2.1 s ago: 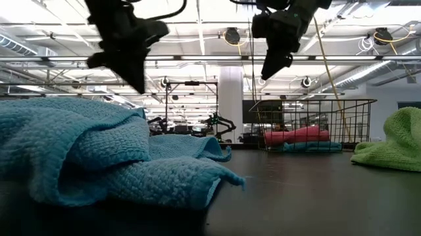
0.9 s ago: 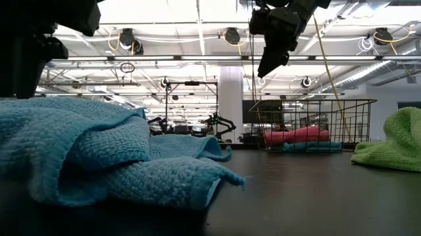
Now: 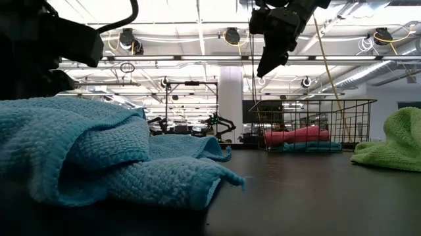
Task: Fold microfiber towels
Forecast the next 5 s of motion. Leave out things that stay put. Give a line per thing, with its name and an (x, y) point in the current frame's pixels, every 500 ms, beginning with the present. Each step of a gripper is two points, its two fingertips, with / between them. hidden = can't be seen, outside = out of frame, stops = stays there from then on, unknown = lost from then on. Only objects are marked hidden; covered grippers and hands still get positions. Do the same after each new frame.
grey waffle-weave towel: hidden hidden hidden hidden (130, 92) (139, 95) (155, 97) (174, 91) (174, 90) (176, 90) (173, 92)
robot's left gripper: (34, 140)/(15, 139) (66, 103)/(65, 103) (133, 25)/(133, 24) (144, 16)/(144, 16) (145, 22)/(145, 22) (146, 32)/(146, 31) (172, 29)/(173, 29) stops
robot's right gripper: (259, 71)/(259, 75) (258, 73)/(259, 77) (253, 69)/(254, 73) (228, 38)/(228, 46) (190, 50)/(193, 55) (168, 50)/(173, 52) (170, 52)/(176, 53) (193, 62)/(198, 60) (199, 62)/(204, 60) (202, 67)/(207, 64) (208, 63)/(213, 61)

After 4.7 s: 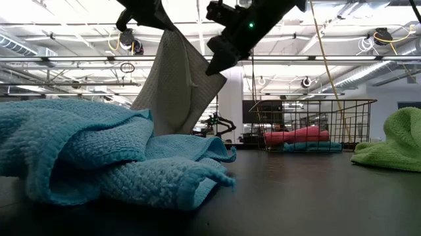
grey waffle-weave towel: (176, 90) (170, 92) (165, 94) (166, 95) (168, 93) (174, 89) (173, 89) (171, 91) (168, 92) (169, 93) (171, 94)
robot's right gripper: (208, 74)/(212, 71) (210, 60)/(214, 58) (192, 40)/(198, 40) (180, 39)/(187, 40) (183, 46)/(190, 47) (191, 61)/(196, 58) (205, 45)/(210, 42) (193, 50)/(199, 49) (184, 46)/(190, 45) (177, 34)/(182, 35) (170, 42)/(175, 43)

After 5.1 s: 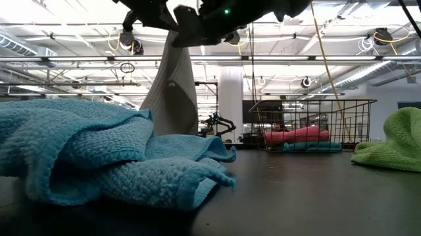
grey waffle-weave towel: (171, 94) (170, 94) (175, 93) (177, 90) (178, 89) (180, 88) (182, 88) (183, 87) (184, 87) (182, 88) (178, 91)
robot's right gripper: (174, 46)/(179, 46) (167, 28)/(172, 29) (169, 60)/(173, 59) (189, 45)/(192, 43) (193, 53)/(196, 51) (200, 54)/(203, 51) (206, 49)/(209, 46) (205, 53)/(208, 50) (214, 73)/(217, 71) (222, 90)/(223, 89) (208, 75)/(209, 75)

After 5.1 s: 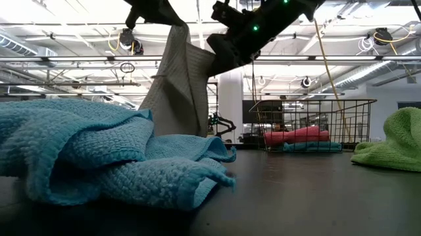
grey waffle-weave towel: (177, 92) (174, 94) (173, 94) (176, 92) (179, 90) (203, 93) (212, 94) (219, 95) (226, 97) stops
robot's left gripper: (182, 23)/(182, 23) (181, 24)/(182, 23) (182, 23)/(182, 23) (181, 23)/(182, 23) (174, 37)/(176, 35) (173, 44)/(176, 40) (165, 100)/(169, 97) (159, 137)/(164, 134) (157, 120)/(162, 117) (155, 123)/(160, 120) (152, 127)/(156, 124)
robot's right gripper: (208, 75)/(209, 75) (199, 67)/(199, 67) (188, 52)/(188, 52) (186, 49)/(186, 49) (198, 27)/(198, 27) (221, 1)/(221, 1) (224, 5)/(224, 5) (223, 6)/(223, 6) (224, 9)/(224, 9) (225, 6)/(225, 6) outside

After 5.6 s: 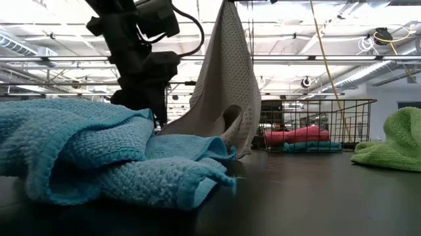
grey waffle-weave towel: (222, 94) (223, 94) (222, 94) (222, 94) (221, 92) (171, 82) (179, 64) (172, 76) (177, 84) (174, 92) (166, 102)
robot's left gripper: (155, 127)/(165, 122) (149, 148)/(162, 143) (159, 143)/(161, 142) (164, 124)/(164, 124) (150, 51)/(150, 51) outside outside outside (119, 25)/(120, 25) (121, 26)/(121, 26) (105, 59)/(105, 59)
robot's right gripper: outside outside outside outside outside (230, 23)/(230, 23) (236, 6)/(236, 6) (234, 18)/(234, 18) (238, 24)/(238, 24) (240, 23)/(240, 23) (226, 50)/(226, 50)

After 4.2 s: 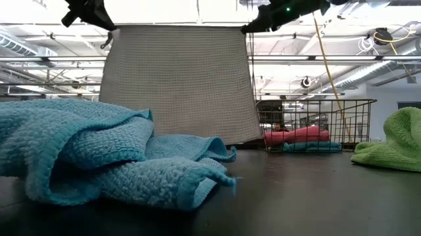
grey waffle-weave towel: (179, 86) (171, 96) (166, 104) (169, 110) (167, 124) (178, 122) (182, 125) (186, 131) (187, 142) (187, 148) (187, 148)
robot's left gripper: (116, 31)/(116, 31) (121, 33)/(121, 33) (99, 60)/(99, 60) (90, 63)/(90, 63) (78, 94)/(78, 94) (99, 94)/(99, 94) (109, 98)/(109, 98) (108, 113)/(112, 115) (103, 115)/(112, 119) (116, 114)/(124, 116) (98, 133)/(107, 136)
robot's right gripper: (243, 30)/(243, 30) (233, 38)/(233, 38) (227, 53)/(227, 53) (240, 51)/(240, 51) (252, 82)/(252, 82) (240, 91)/(240, 91) (245, 97)/(245, 97) (246, 98)/(246, 98) (247, 98)/(248, 97) (246, 97)/(246, 97) (253, 121)/(253, 121)

